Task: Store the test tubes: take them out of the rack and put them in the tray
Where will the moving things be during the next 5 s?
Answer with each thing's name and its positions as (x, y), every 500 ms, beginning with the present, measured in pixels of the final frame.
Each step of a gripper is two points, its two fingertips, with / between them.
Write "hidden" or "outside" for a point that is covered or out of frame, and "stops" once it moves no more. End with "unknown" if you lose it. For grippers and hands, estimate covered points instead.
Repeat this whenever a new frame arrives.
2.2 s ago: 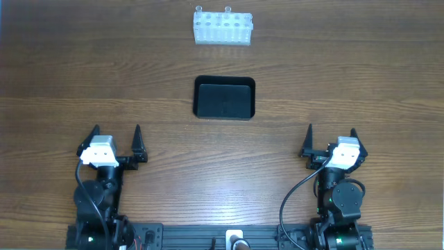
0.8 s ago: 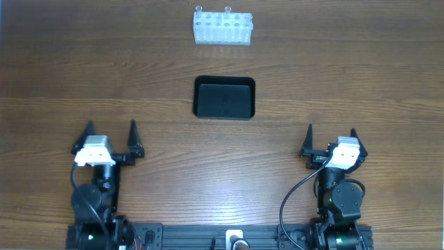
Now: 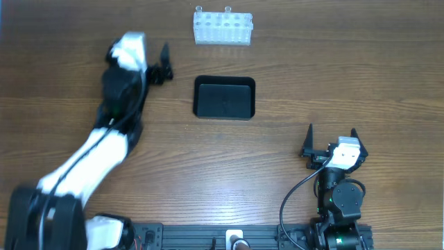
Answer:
left gripper: (121, 39)/(166, 42) (169, 12)/(206, 14) (179, 10)/(212, 12) (189, 10)/(209, 12) (195, 10)/(204, 11) (196, 10)/(203, 11) (197, 10)/(203, 11) (198, 9)/(205, 11) (198, 7)/(204, 8) outside outside

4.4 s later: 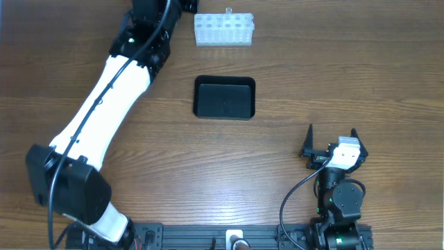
left gripper: outside outside (203, 83)/(210, 84) (201, 85)/(210, 87) (198, 89)/(214, 91) (202, 63)/(223, 65) (206, 36)/(233, 40) (210, 15)/(239, 19) (215, 15)/(233, 19) (218, 16)/(227, 19) (219, 17)/(225, 19)

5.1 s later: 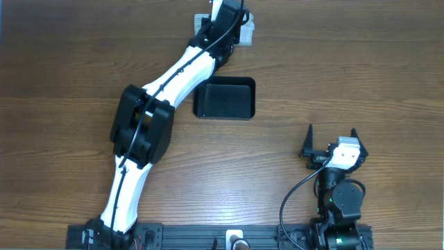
clear test tube: hidden hidden hidden hidden hidden (222, 91) (218, 96) (216, 100) stops
left gripper: (219, 17)/(225, 19) (219, 16)/(225, 18) (219, 16)/(225, 18) outside outside (221, 82)/(228, 84) (218, 85)/(228, 88) (213, 84)/(229, 88) (190, 81)/(214, 85) (143, 82)/(177, 85) (95, 84)/(141, 85)

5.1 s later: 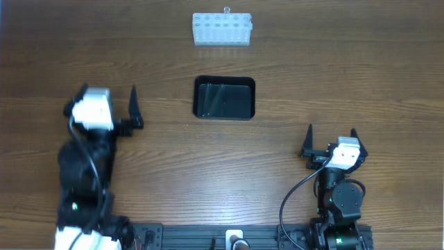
left gripper: (86, 84)/(134, 85) (96, 98)/(140, 101) (105, 112)/(147, 117) (113, 123)/(152, 130) stops
right gripper: (310, 124)/(353, 128) (310, 124)/(353, 128) (310, 124)/(353, 128) (310, 124)/(353, 128) (310, 124)/(353, 128) (310, 124)/(353, 128) (308, 119)/(352, 122) (301, 99)/(345, 100) (238, 53)/(279, 50) (197, 20)/(235, 17) (204, 16)/(238, 13)

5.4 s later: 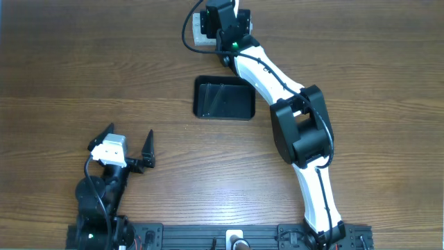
clear test tube: hidden hidden hidden hidden hidden hidden (237, 86) (234, 99) (236, 101) (239, 103) (240, 104)
right gripper: (210, 12)/(241, 10) (221, 12)/(232, 12) (223, 10)/(233, 9) (225, 7)/(233, 6) (226, 4)/(233, 3) outside (235, 77)/(242, 77) (232, 90)/(239, 90) (234, 58)/(254, 58) (237, 27)/(268, 27) (237, 11)/(273, 11)

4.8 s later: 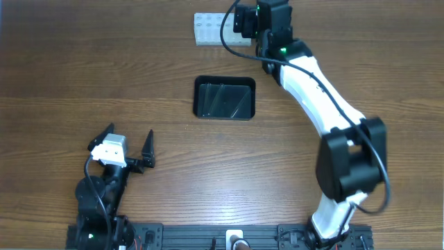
clear test tube: hidden hidden hidden hidden hidden hidden hidden hidden hidden (236, 88) (231, 98)
right gripper: (238, 8)/(276, 8) (236, 15)/(269, 15) (244, 17)/(260, 17) (247, 17)/(254, 17) (246, 18)/(253, 18) (246, 18)/(253, 18) (246, 18)/(253, 18) (244, 17)/(252, 17) (242, 51)/(250, 52) (235, 77)/(242, 78) (230, 86)/(238, 87)

